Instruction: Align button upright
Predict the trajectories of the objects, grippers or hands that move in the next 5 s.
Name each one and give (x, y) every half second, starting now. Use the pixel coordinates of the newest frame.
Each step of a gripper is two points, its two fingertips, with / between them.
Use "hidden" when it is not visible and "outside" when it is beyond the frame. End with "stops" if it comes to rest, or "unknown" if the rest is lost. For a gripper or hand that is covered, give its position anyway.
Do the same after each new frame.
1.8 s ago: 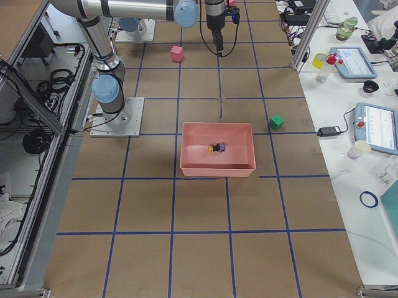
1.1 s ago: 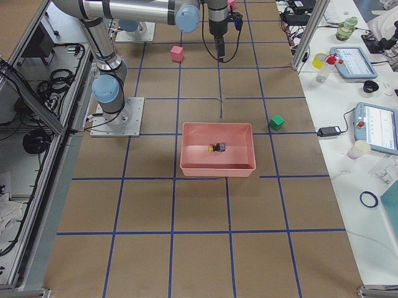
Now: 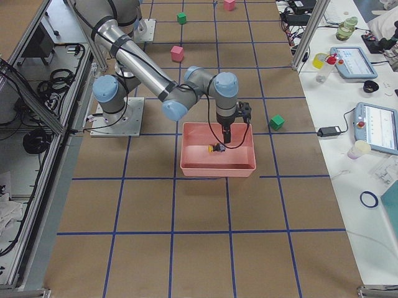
yellow-capped black push button: (217, 148) (217, 148) (217, 148) (218, 147) (219, 145) (220, 144) (220, 121) (218, 91) (216, 61) (214, 55) (212, 60)
robot's right gripper: (225, 126)/(226, 143) (222, 139)/(223, 155) (221, 142)/(222, 158) (220, 143)/(221, 159) (220, 146)/(221, 157) (224, 145)/(224, 151) (232, 119)/(234, 125) (236, 75)/(239, 80) (223, 49)/(225, 54) (216, 53)/(218, 58) (214, 57)/(216, 61)

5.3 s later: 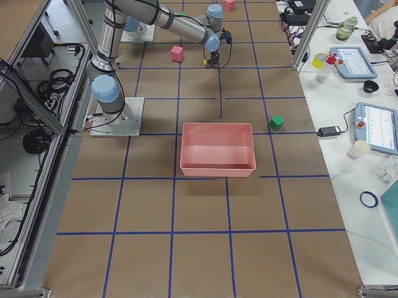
robot's left gripper: outside outside outside/(206, 1) outside/(211, 5) (220, 5)/(220, 12) (222, 18)/(223, 24) (219, 29)/(221, 35) (212, 38)/(214, 45) (208, 48)/(212, 56) (205, 56)/(209, 64) (204, 59)/(207, 66)
robot's right gripper: (213, 60)/(215, 64) (213, 61)/(214, 65) (217, 53)/(220, 62) (224, 48)/(227, 59) (218, 35)/(223, 47) (218, 30)/(222, 42) (219, 32)/(222, 45) stops

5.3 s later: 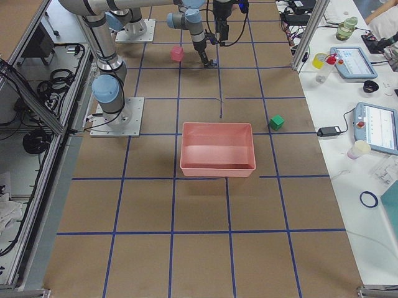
yellow-capped black push button: (210, 63) (212, 62) (215, 61) (216, 58) (216, 57) (214, 58) (213, 59) (213, 59) (213, 60) (213, 62) (214, 63)
robot's left gripper: (204, 61)/(207, 67) (207, 63)/(209, 66) (208, 62)/(212, 64) (210, 60)/(215, 62) (213, 57)/(220, 58) (210, 58)/(216, 59) (207, 60)/(214, 61) (209, 58)/(216, 58) (208, 60)/(214, 61) (208, 62)/(214, 62) (207, 59)/(220, 60)

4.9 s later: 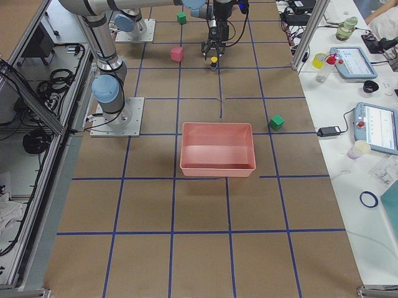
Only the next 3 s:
robot's left gripper: (207, 61)/(217, 61) (214, 54)/(228, 54) (224, 40)/(238, 40) (224, 17)/(235, 19) outside/(226, 4) outside outside

